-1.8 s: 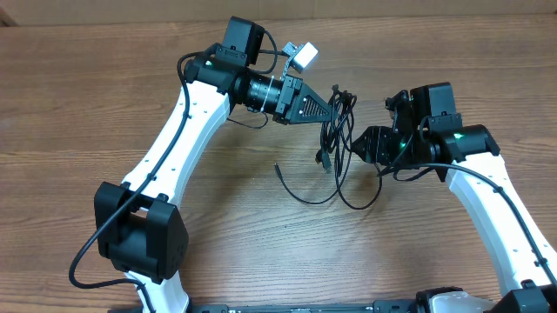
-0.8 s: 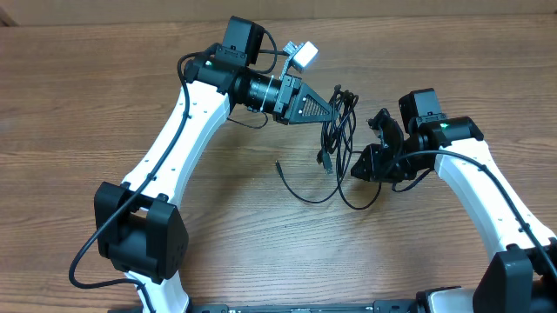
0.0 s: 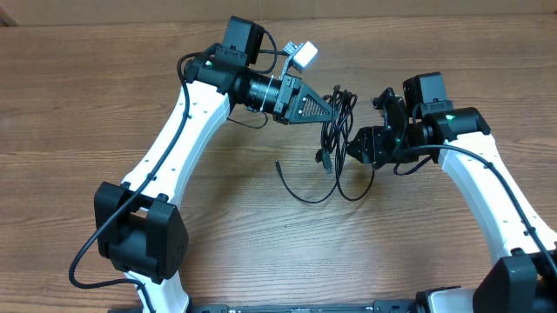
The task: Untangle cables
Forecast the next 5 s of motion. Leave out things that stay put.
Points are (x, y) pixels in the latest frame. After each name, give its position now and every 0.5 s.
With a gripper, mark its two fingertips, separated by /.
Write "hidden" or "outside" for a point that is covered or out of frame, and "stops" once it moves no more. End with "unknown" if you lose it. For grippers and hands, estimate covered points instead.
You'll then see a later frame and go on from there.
short black USB cable: (336, 131) (334, 130) (323, 126) (282, 120) (289, 133) (298, 153) (300, 160) (302, 166) (305, 166) (327, 175) (324, 167)
long black cable: (327, 154) (326, 153) (319, 151) (293, 147) (298, 154) (309, 168) (310, 174) (311, 179) (311, 177) (320, 186) (319, 180)
black cable with silver plug: (348, 155) (347, 155) (342, 156) (328, 159) (337, 171) (348, 184) (349, 186) (350, 188) (350, 186) (354, 192) (353, 189)
robot's left gripper: (336, 115)/(336, 115) (336, 115)/(336, 115) (329, 116)/(329, 116) (280, 101)/(280, 101) (300, 99)/(300, 99) (303, 148)/(303, 148) (301, 162)/(301, 162) (312, 165)/(312, 165) (313, 167)/(314, 168) (296, 152)/(304, 160) (294, 140)/(303, 147)
robot's right gripper: (352, 151)/(375, 151) (354, 152)/(374, 151) (372, 175)/(372, 175) (394, 191)/(394, 191) (350, 185)/(381, 194) (333, 170)/(358, 176) (324, 158)/(341, 168) (324, 147)/(331, 155) (327, 142)/(327, 142) (333, 155)/(333, 155) (325, 133)/(325, 133)

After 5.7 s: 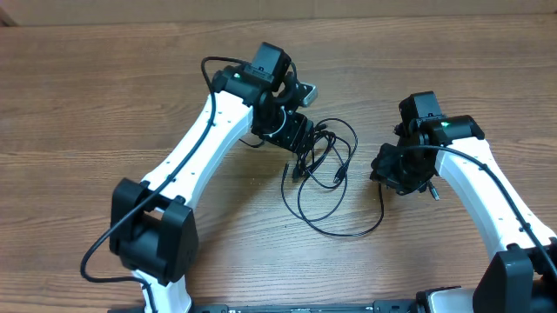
short black USB cable: (319, 156) (319, 156) (319, 158) (316, 167) (318, 167) (320, 169) (322, 170) (318, 177) (304, 176) (294, 154) (259, 52)
long black cable: (317, 172) (317, 172) (317, 173) (315, 179) (314, 180) (314, 181) (313, 181) (313, 184) (304, 182) (297, 165) (261, 57)
black cable with silver plug: (352, 185) (352, 185) (352, 186) (351, 192) (352, 191) (352, 190) (352, 189) (360, 199) (346, 192) (338, 179) (292, 97)
robot's left gripper: (291, 139)/(311, 146) (299, 150)/(311, 154) (306, 155)/(306, 155) (313, 168)/(313, 168) (320, 164)/(320, 164) (331, 169)/(331, 169) (336, 169)/(336, 169) (295, 169)/(295, 169) (287, 168)/(287, 168) (283, 137)/(283, 137) (255, 51)/(255, 51)
robot's right gripper: (375, 179)/(387, 183) (377, 179)/(389, 184) (360, 168)/(382, 178) (336, 149)/(346, 159) (330, 152)/(341, 164) (330, 150)/(340, 161) (331, 152)/(331, 152) (370, 177)/(370, 177) (385, 162)/(409, 179) (353, 165)/(381, 178) (358, 169)/(387, 181)

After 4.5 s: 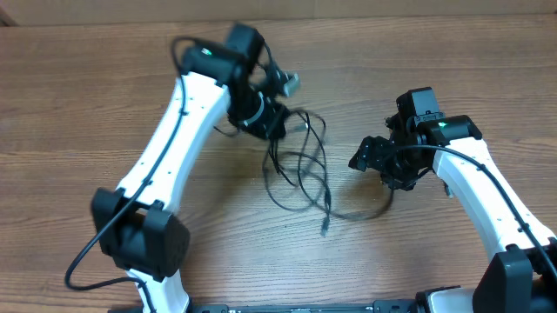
short black USB cable: (294, 154) (259, 52) (257, 167) (262, 170) (265, 171) (265, 172) (271, 160) (284, 127) (293, 88) (266, 46) (166, 80)
long black cable: (297, 165) (261, 57) (258, 170) (263, 176) (266, 180) (266, 180) (272, 174) (285, 155) (297, 141) (302, 142) (301, 143)
black cable with silver plug: (338, 179) (292, 97) (295, 164) (298, 169) (299, 171) (299, 171) (304, 165) (315, 149) (325, 136) stops
robot's left gripper: (283, 137)/(283, 137) (255, 51)/(255, 51) (271, 105)/(272, 105) (261, 118)/(277, 122) (262, 133)/(291, 141) (289, 161)/(302, 164) (292, 168)/(301, 170) (300, 135)/(300, 135) (333, 31)/(333, 31) outside outside
robot's right gripper: (353, 165)/(381, 178) (358, 169)/(387, 181) (358, 170)/(387, 182) (358, 171)/(388, 183) (358, 171)/(388, 183) (358, 171)/(388, 183) (358, 172)/(388, 184) (357, 173)/(387, 185) (333, 157)/(357, 167) stops

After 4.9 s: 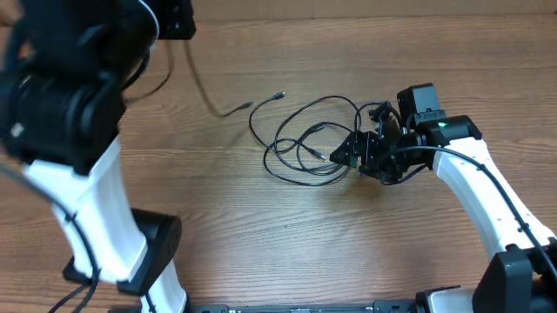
short black USB cable: (180, 74) (110, 105) (95, 143) (109, 156) (96, 170) (122, 176) (150, 180) stops
robot's left gripper: outside (43, 40)/(43, 40) (54, 137)/(54, 137) (77, 171)/(77, 170) (46, 185)/(60, 167) (28, 137)/(35, 112) (102, 92)/(111, 81) (196, 139)/(206, 138) (237, 200)/(243, 201) (228, 218)/(229, 218) (184, 209)/(184, 209)
robot's right gripper: (334, 159)/(359, 169) (336, 162)/(361, 172) (336, 163)/(362, 173) (336, 164)/(362, 174) (338, 165)/(364, 175) (338, 165)/(364, 175) stops

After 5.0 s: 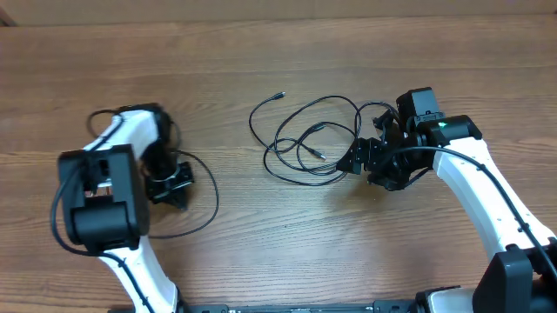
short black USB cable: (151, 181) (151, 181) (151, 181) (151, 181) (149, 181) (128, 179) (119, 177) stops
long black cable: (301, 143) (301, 143) (301, 143) (301, 143) (301, 143) (301, 143) (301, 143) (301, 143) (304, 144) (309, 144) (298, 92)
robot's left gripper: (184, 209)/(184, 209) (178, 184)/(178, 184) (182, 214)/(187, 213) (221, 193)/(237, 194) (220, 213)/(224, 212) (161, 209)/(167, 206) (128, 185)/(134, 180) (206, 139)/(226, 133) (270, 177)/(289, 172) (285, 169)/(285, 169) (272, 56)/(273, 56)
robot's right gripper: (341, 168)/(368, 178) (342, 168)/(369, 179) (342, 168)/(369, 178) (342, 168)/(369, 178) (342, 169)/(369, 179) (342, 169)/(369, 179) (342, 171)/(369, 181) (347, 173)/(378, 186) (376, 176)/(411, 197) (384, 176)/(419, 199) (385, 176)/(419, 199)

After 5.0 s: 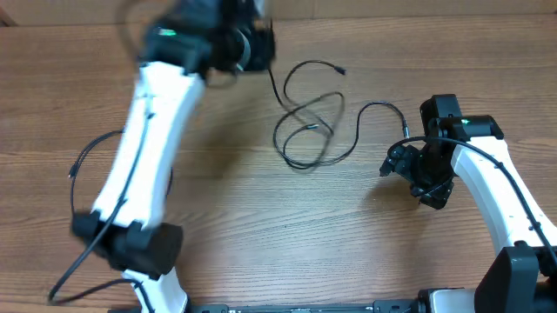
long black cable: (298, 92) (266, 63) (213, 57) (175, 57) (126, 89) (103, 134) (118, 152) (117, 156) stops
black cable with silver plug: (329, 132) (313, 130) (303, 133) (303, 133) (303, 130) (296, 135) (293, 138) stops
robot's left gripper: (272, 56)/(273, 56) outside outside outside outside outside outside (45, 101)/(62, 83) (117, 110)/(151, 102) (128, 136)/(158, 130) (136, 166)/(163, 160)

